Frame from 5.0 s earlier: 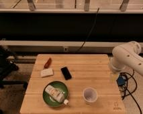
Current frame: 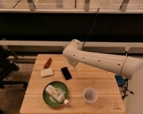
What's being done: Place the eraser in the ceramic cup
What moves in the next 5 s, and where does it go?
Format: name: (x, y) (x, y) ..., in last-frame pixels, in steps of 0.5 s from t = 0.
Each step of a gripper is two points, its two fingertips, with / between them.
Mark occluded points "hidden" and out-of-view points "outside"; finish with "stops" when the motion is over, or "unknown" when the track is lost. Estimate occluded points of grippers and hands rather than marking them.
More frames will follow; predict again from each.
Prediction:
robot's right gripper: (78, 71)/(67, 62) (77, 72)/(66, 63) (77, 73)/(65, 65) (76, 74)/(65, 67) (76, 75)/(64, 69) (76, 76)/(64, 71) (76, 76)/(63, 72) (76, 75)/(63, 71) (74, 75)/(61, 72) (72, 74)/(59, 72) (69, 74)/(61, 73)

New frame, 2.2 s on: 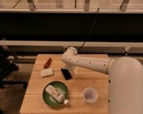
black eraser: (66, 73) (66, 73) (66, 73) (66, 73) (66, 73) (66, 73) (66, 74) (67, 73) (71, 70) (74, 70) (78, 70)
robot's right gripper: (76, 75)/(64, 69) (76, 76)/(63, 71) (76, 76)/(63, 71) (75, 75)/(62, 71) (74, 75)/(61, 72) (72, 74)/(60, 73) (68, 74)/(63, 74) (67, 73)/(66, 73) (71, 70)/(70, 70) (74, 69)/(73, 69) (77, 70)/(76, 70)

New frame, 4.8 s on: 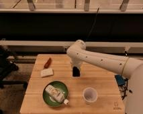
black eraser: (76, 70) (80, 71) (83, 76) (85, 81) (88, 85) (91, 87) (91, 89) (91, 87) (90, 83) stops
robot's right gripper: (76, 70)/(75, 69) (80, 70)/(79, 69) (83, 73)/(82, 73) (85, 79)/(84, 79) (89, 82)/(88, 82) (93, 84)/(89, 83) (99, 89)/(85, 82) (100, 90)/(83, 82) (100, 89)/(84, 81) (99, 87)/(83, 79) (99, 83)/(83, 76)

